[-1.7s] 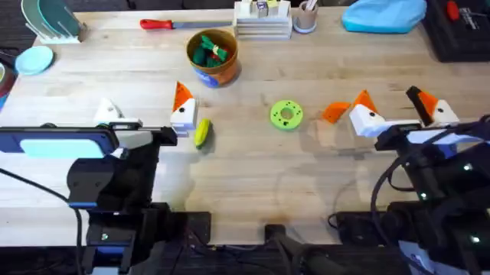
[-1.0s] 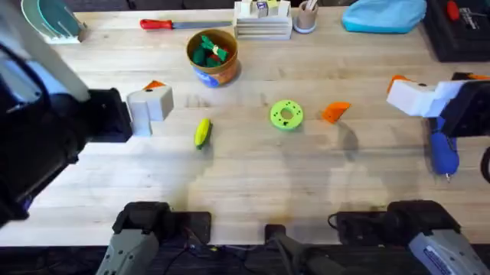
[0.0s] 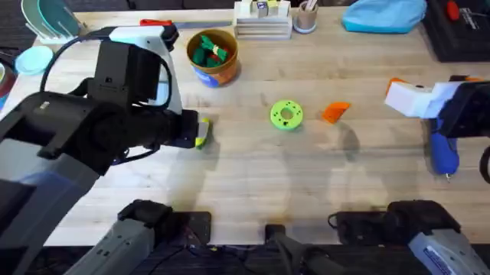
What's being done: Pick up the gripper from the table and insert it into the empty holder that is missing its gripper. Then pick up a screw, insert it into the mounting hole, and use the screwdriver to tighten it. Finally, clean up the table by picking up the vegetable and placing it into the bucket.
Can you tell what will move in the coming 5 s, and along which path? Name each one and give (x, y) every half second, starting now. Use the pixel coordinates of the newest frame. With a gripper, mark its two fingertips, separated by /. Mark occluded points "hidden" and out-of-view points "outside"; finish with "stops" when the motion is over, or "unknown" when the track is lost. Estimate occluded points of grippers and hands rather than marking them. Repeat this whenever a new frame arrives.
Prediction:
left gripper: (147, 127)/(190, 131) (162, 63)/(240, 77) (164, 5)/(273, 28) (165, 23)/(264, 51) (181, 70)/(257, 96) (190, 98)/(253, 123) (189, 98)/(253, 122) (189, 98)/(253, 122) (199, 100)/(259, 133) (217, 110)/(270, 157) (221, 113)/(272, 163)
right gripper: (393, 79)/(451, 76) (393, 79)/(451, 76) (393, 79)/(451, 76) (393, 79)/(451, 76) (393, 79)/(451, 76) (393, 79)/(451, 76) (393, 79)/(451, 76) (393, 79)/(451, 76) (365, 109)/(404, 89) (331, 119)/(363, 96) (328, 119)/(348, 102)

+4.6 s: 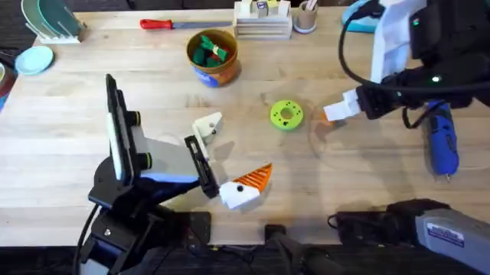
orange gripper finger: (335, 112) (335, 113) (322, 116) (290, 123) (258, 130) (241, 131) (234, 129) (227, 125) (220, 120) (216, 118) (217, 118)
left gripper: (220, 112)/(272, 163) (221, 113)/(272, 164) (222, 113)/(273, 164) (222, 113)/(273, 165) (223, 114)/(273, 165) (221, 113)/(272, 163) (218, 111)/(270, 160) (212, 108)/(266, 152) (206, 106)/(262, 145) stops
right gripper: (325, 120)/(356, 97) (328, 119)/(346, 104) (319, 119)/(327, 111) (291, 121)/(296, 120) (262, 124)/(264, 129) (248, 123)/(249, 131) (243, 121)/(244, 129) (235, 117)/(237, 125) (227, 112)/(229, 120) (222, 110)/(224, 118) (223, 110)/(224, 118)

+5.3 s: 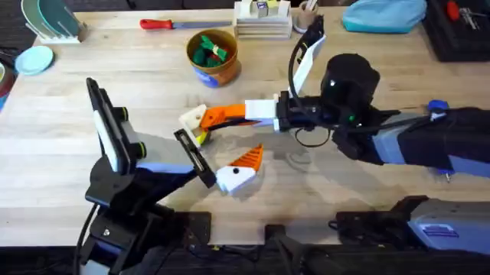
orange gripper finger: (218, 118) (220, 118) (224, 119) (226, 119) (222, 118) (220, 119) (218, 120) (221, 125) (229, 131) stops
left gripper: (205, 105)/(262, 144) (207, 105)/(263, 146) (212, 108)/(266, 153) (215, 110)/(267, 158) (213, 109)/(265, 154) (213, 109)/(265, 154) (212, 109)/(265, 153) (228, 117)/(268, 159) (252, 131)/(273, 171) stops
right gripper: (224, 111)/(226, 118) (225, 111)/(227, 118) (229, 110)/(230, 118) (230, 110)/(231, 118) (223, 110)/(224, 118) (218, 112)/(219, 120) (214, 114)/(215, 120) (209, 120)/(211, 126) (208, 122)/(214, 132) (243, 89)/(255, 102) (272, 99)/(289, 100)

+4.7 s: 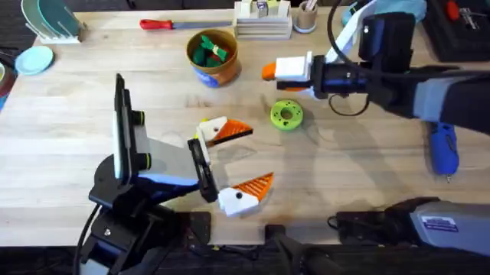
small black screw: (293, 112) hidden hidden hidden hidden hidden hidden hidden hidden hidden (216, 129)
right gripper: (263, 73)/(277, 86) (276, 112)/(293, 105) (280, 126)/(297, 107) (289, 117)/(294, 110) (288, 104)/(292, 100) (266, 90)/(270, 87) (231, 114)/(235, 111) (216, 128)/(220, 125) (215, 130)/(219, 127) (207, 138)/(225, 121) (228, 107)/(267, 77)

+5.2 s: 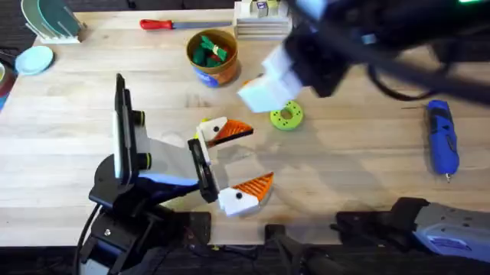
orange gripper finger: (230, 131) (231, 131) (234, 136) (240, 150) stops
small black screw: (216, 129) (216, 129) (218, 134) (223, 150) stops
blue electric screwdriver: (443, 140) (443, 140) (443, 140) (443, 140) (443, 140) (443, 140) (443, 140) (443, 140) (441, 137) (439, 132) (443, 113)
left gripper: (253, 131)/(273, 172) (253, 132)/(273, 172) (256, 136)/(271, 166) (263, 148)/(263, 150) stops
right gripper: (244, 84)/(293, 50) (341, 95)/(383, 64) (347, 160)/(377, 126) (346, 164)/(376, 126) (356, 129)/(398, 106) (382, 106)/(423, 92) (411, 110)/(449, 103) (416, 119)/(458, 114) (416, 117)/(455, 113) (424, 111)/(451, 110) (438, 86)/(458, 89)

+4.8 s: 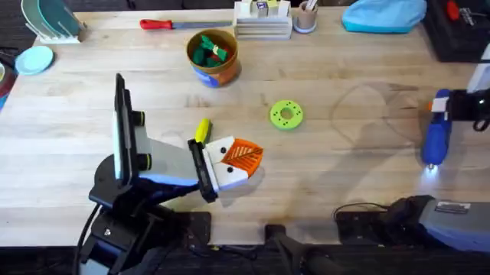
blue electric screwdriver: (438, 129) (450, 88) (442, 53) (367, 47) (288, 52) (241, 61) (215, 73) (208, 78) (205, 79) (251, 74) (297, 69)
right gripper: (429, 107)/(449, 108) (452, 54)/(471, 60) (463, 13)/(462, 16) (381, 6)/(386, 0) (284, 11)/(305, 0) (224, 30)/(254, 5) (193, 54)/(224, 22) (185, 65)/(212, 32) (182, 68)/(208, 34) (234, 73)/(256, 41) (285, 77)/(303, 49)

